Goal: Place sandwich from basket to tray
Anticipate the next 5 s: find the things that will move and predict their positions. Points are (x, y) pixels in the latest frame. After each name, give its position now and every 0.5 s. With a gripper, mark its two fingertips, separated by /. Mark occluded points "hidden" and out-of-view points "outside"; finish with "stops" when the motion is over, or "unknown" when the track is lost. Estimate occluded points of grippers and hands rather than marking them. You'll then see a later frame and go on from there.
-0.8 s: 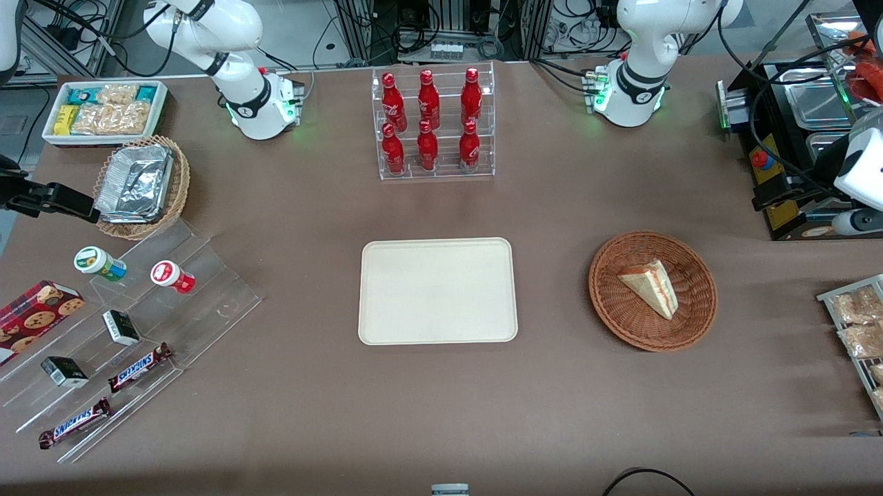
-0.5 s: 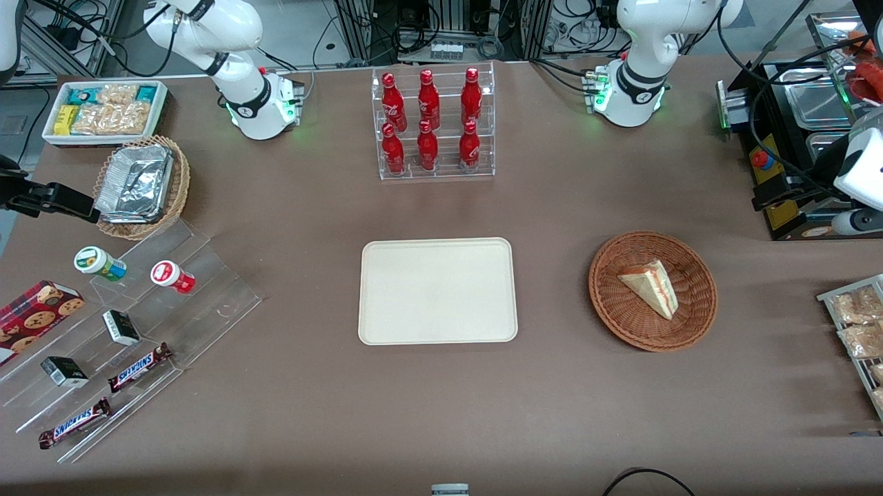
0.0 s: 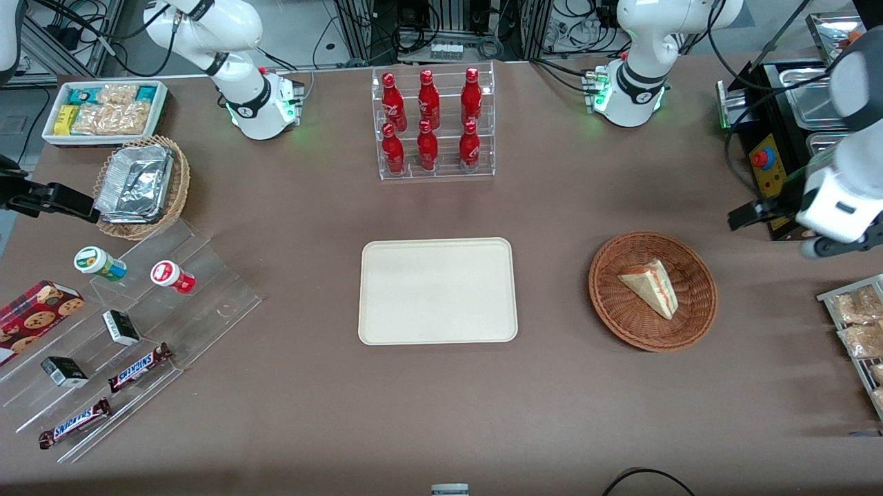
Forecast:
triangular sandwich: (651, 288) (651, 288) (651, 288) (651, 288) (651, 288) (651, 288) (648, 288) (579, 287) (506, 289) (476, 289) (468, 289)
gripper: (733, 225)/(782, 212) (680, 261)/(716, 239) (661, 278)/(691, 253) (649, 287)/(675, 261) (636, 285)/(661, 261) (641, 272)/(650, 265) (639, 267)/(644, 264) (576, 259)/(583, 257) (497, 260)/(504, 260) (472, 270)/(478, 270) (470, 270)/(475, 270)

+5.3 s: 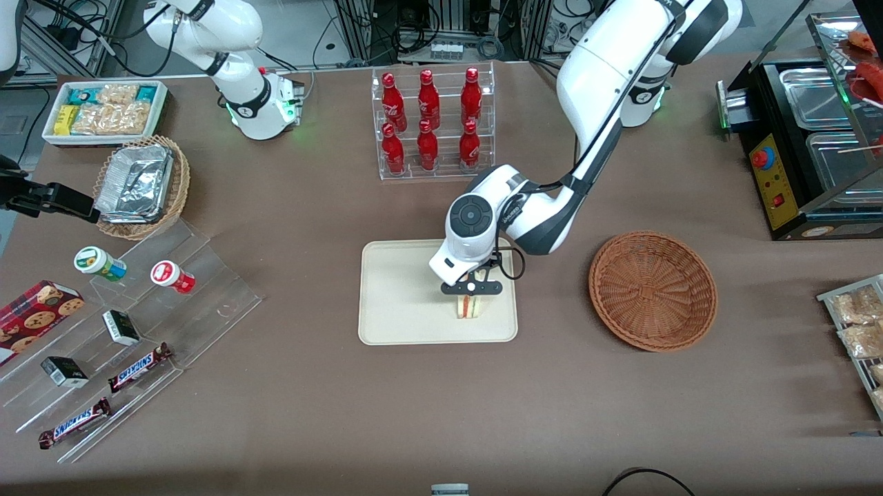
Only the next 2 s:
gripper: (467, 270)/(477, 270) (448, 277)/(484, 273) (464, 287)/(504, 278) (521, 281)/(567, 275) (620, 272)/(670, 266)

